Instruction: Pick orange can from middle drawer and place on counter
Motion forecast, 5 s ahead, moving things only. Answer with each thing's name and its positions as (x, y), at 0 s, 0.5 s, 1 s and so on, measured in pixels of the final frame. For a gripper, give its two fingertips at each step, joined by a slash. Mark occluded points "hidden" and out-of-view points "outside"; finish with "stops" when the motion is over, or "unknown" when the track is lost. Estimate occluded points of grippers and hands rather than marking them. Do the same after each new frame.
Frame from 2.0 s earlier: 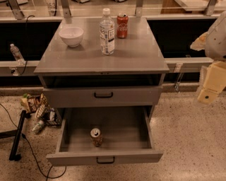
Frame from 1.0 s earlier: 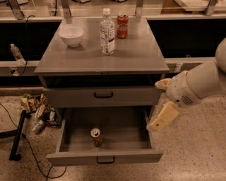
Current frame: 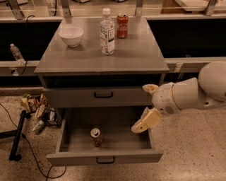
robot gripper with yellow fingers: (133, 130)/(143, 87) (119, 138)/(133, 100) (109, 145)/(124, 110) (104, 148)/(118, 116) (102, 149)/(115, 118) (96, 147)/(110, 118) (93, 146)/(107, 119) (91, 146)/(103, 121) (88, 145)/(100, 123) (89, 141)/(96, 127) (89, 138)/(95, 126)

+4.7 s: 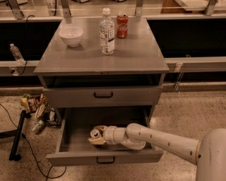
orange can: (96, 138) (97, 134) (100, 127) (104, 124) (108, 121) (113, 111) (124, 96) (131, 90) (136, 77) (139, 63) (141, 50)
robot gripper with yellow fingers: (89, 140)/(95, 128) (90, 136)/(95, 125) (92, 130)/(98, 117) (96, 128)/(102, 114) (98, 125)/(106, 110) (102, 114)/(112, 100) (114, 95)/(124, 82) (120, 89)/(131, 75) (124, 75)/(136, 62) (127, 59)/(140, 46) (130, 45)/(142, 33)

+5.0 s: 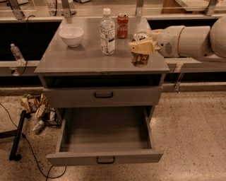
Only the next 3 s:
orange can: (141, 50) (140, 41) (139, 40) (139, 41) (137, 43) (135, 47) (135, 48)
robot gripper with yellow fingers: (130, 45)/(142, 33) (130, 35)/(142, 26) (130, 34)/(141, 26) (130, 35)/(141, 27) (129, 38)/(140, 30) (126, 45)/(146, 31) (129, 47)/(155, 28)

